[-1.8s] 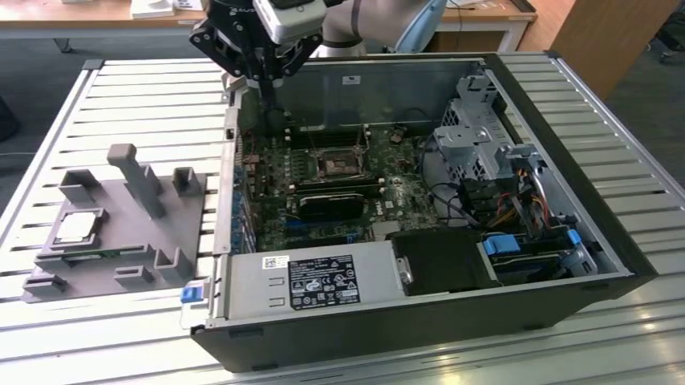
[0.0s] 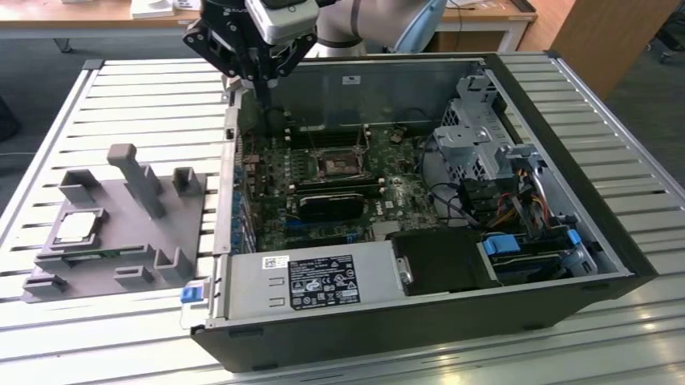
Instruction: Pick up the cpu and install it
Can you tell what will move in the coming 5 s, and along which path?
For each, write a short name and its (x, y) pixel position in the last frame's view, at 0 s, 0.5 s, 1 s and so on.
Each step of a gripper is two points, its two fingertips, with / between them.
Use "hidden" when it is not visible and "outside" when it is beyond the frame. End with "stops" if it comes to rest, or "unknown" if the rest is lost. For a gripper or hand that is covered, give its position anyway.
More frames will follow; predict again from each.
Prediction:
gripper: (268, 117)/(267, 117) (266, 117)/(266, 117) (264, 117)/(263, 117) (262, 117)/(261, 117) (261, 117)/(260, 117) (259, 117)/(259, 118) (258, 118)/(257, 118) (256, 118)/(255, 118) stops

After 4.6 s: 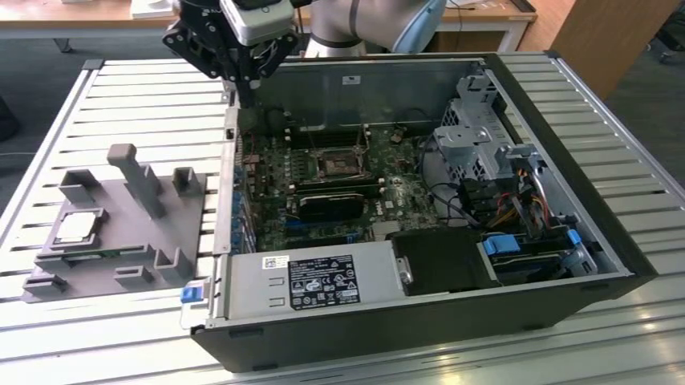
gripper: (252, 118)/(252, 118) (251, 118)/(250, 118) (249, 118)/(248, 118) (247, 118)/(246, 118) (245, 119)/(244, 119) (242, 119)/(242, 119) (240, 119)/(240, 119) (238, 119)/(238, 119) (237, 119)/(236, 119) stops

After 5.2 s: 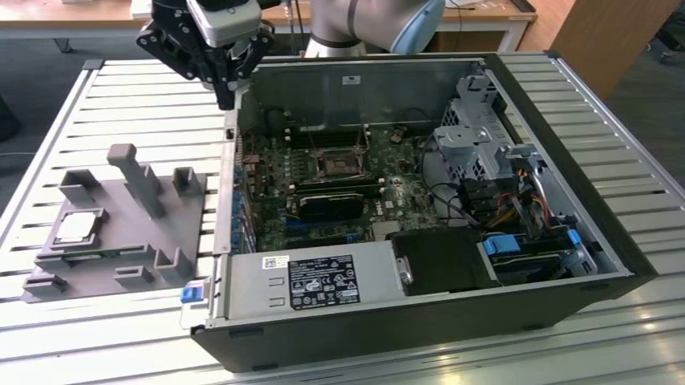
gripper: (232, 120)/(231, 120) (229, 120)/(229, 120) (227, 120)/(226, 120) (224, 121)/(223, 121) (221, 121)/(220, 121) (218, 121)/(218, 121) (215, 121)/(215, 121) (213, 122)/(213, 122) (211, 122)/(210, 122) (208, 122)/(207, 122) (205, 122)/(205, 122)

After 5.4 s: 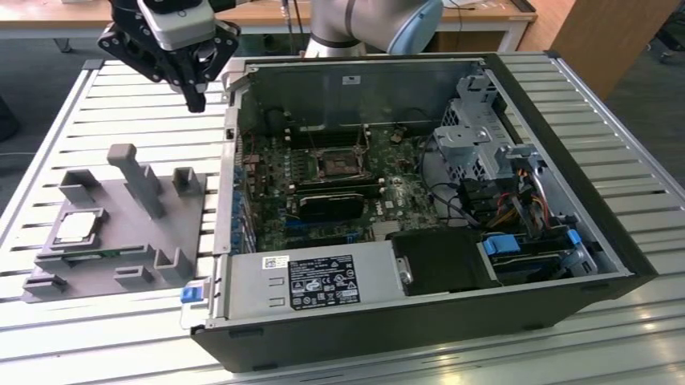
gripper: (203, 123)/(202, 123) (200, 123)/(200, 123) (197, 123)/(196, 123) (187, 124)/(187, 124) (178, 125)/(178, 125) (171, 126)/(171, 126) (166, 127)/(165, 127) (159, 129)/(158, 129) (156, 129)/(155, 129) (152, 130)/(152, 130) (149, 131)/(148, 131)

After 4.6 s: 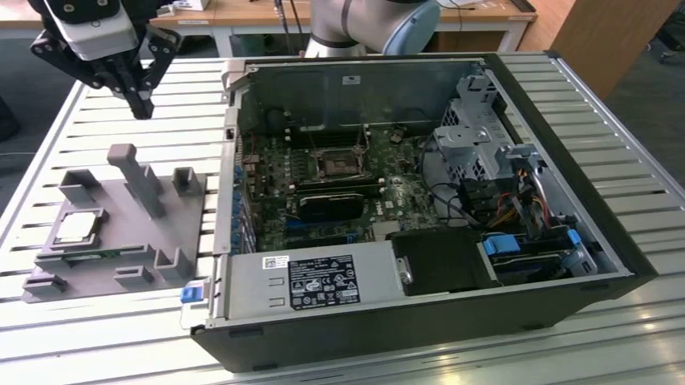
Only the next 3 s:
gripper: (151, 130)/(151, 130) (148, 131)/(147, 131) (140, 132)/(140, 132) (130, 133)/(129, 133) (120, 135)/(120, 135) (110, 138)/(109, 138) (103, 139)/(102, 139)

